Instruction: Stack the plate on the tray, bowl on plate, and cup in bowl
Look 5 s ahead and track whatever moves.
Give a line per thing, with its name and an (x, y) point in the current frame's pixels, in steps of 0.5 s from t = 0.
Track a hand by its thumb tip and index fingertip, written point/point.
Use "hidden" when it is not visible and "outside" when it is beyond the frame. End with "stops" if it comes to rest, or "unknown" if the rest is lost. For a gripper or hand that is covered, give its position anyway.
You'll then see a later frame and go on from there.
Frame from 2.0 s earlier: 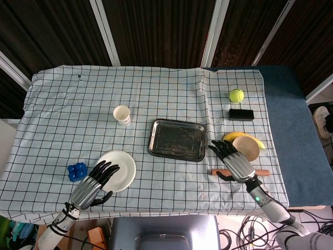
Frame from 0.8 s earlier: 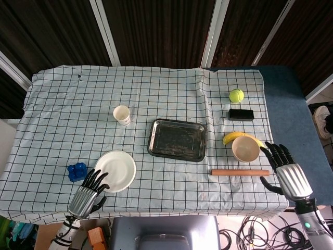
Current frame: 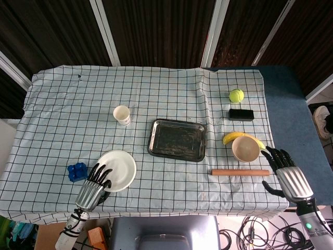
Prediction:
white paper plate: (116, 171) (118, 169) (116, 165) (126, 149) (150, 139) (163, 142) (164, 143) (165, 142) stops
left robot hand: (109, 191)/(110, 187) (113, 188)/(112, 186) (110, 186)/(109, 183) (119, 172)/(118, 169) (142, 159)/(141, 157) (156, 158)/(155, 156) (157, 158)/(163, 146) (153, 157)/(160, 134) (134, 156)/(143, 133) (85, 159)/(88, 135) (63, 178)/(57, 152)
right robot hand: (263, 181)/(261, 151) (264, 181)/(263, 151) (265, 180)/(264, 150) (274, 174)/(278, 143) (291, 166)/(302, 135) (314, 158)/(331, 128) (322, 157)/(332, 126) (316, 159)/(332, 128) (303, 162)/(323, 132) (264, 162)/(266, 135) (206, 157)/(198, 142)

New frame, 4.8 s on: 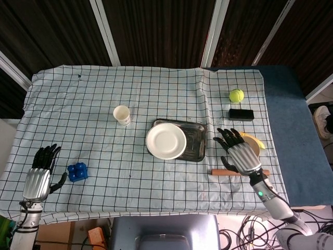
beige bowl: (246, 149) (246, 149) (246, 149) (246, 149) (246, 149) (246, 149) (246, 149) (246, 148) (245, 144) (226, 134) (191, 126)
left robot hand: (66, 173)/(60, 147) (59, 185)/(52, 159) (55, 191)/(47, 165) (56, 191)/(49, 165) (57, 190)/(50, 165) (58, 190)/(51, 164) (60, 189)/(54, 164) (60, 189)/(54, 163) (58, 188)/(52, 163) (56, 188)/(49, 162) (53, 188)/(45, 163)
right robot hand: (222, 156)/(213, 139) (184, 158)/(174, 147) (161, 159)/(152, 152) (168, 158)/(160, 151) (186, 160)/(177, 150) (223, 167)/(214, 151) (251, 166)/(245, 152) (253, 161)/(251, 153) (249, 157)/(249, 152) (230, 147)/(229, 141) (196, 139)/(194, 132)

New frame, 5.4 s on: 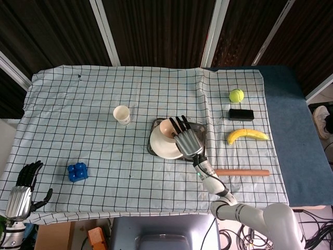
white paper cup: (122, 115) (122, 115) (122, 115) (122, 115) (122, 115) (122, 115) (122, 115) (122, 116) (123, 117) (124, 118) (138, 130)
left robot hand: (51, 189)/(43, 164) (52, 189)/(43, 164) (53, 189)/(45, 163) (55, 176)/(48, 151) (71, 151)/(70, 128) (96, 133)/(98, 114) (113, 127)/(116, 113) (120, 127)/(122, 118) (123, 127)/(123, 124) (123, 127)/(123, 125) (136, 140)/(136, 137)
right robot hand: (177, 143)/(173, 135) (177, 144)/(172, 133) (192, 141)/(184, 124) (217, 139)/(211, 118) (255, 155)/(253, 133) (285, 169)/(285, 146) (299, 172)/(302, 148) (306, 174)/(311, 149) (310, 177)/(316, 152) (308, 178)/(314, 152) (306, 178)/(311, 152)

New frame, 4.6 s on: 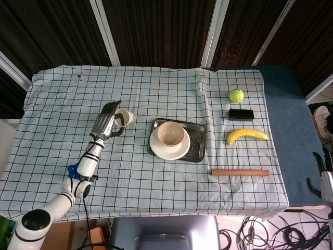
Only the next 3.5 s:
white paper cup: (124, 118) (142, 133) (155, 131) (163, 131) (166, 132) (170, 132) stops
left robot hand: (123, 128)/(123, 124) (139, 143)/(139, 140) (152, 141)/(152, 138) (160, 141)/(161, 138) (162, 142)/(165, 133) (147, 143)/(154, 122) (96, 158)/(99, 132) (55, 179)/(55, 153)
right robot hand: (307, 178)/(313, 153) (305, 178)/(311, 152) (309, 178)/(315, 152) (312, 179)/(319, 152) (314, 178)/(322, 151) (312, 178)/(321, 151) (307, 178)/(316, 150) (304, 178)/(313, 150)

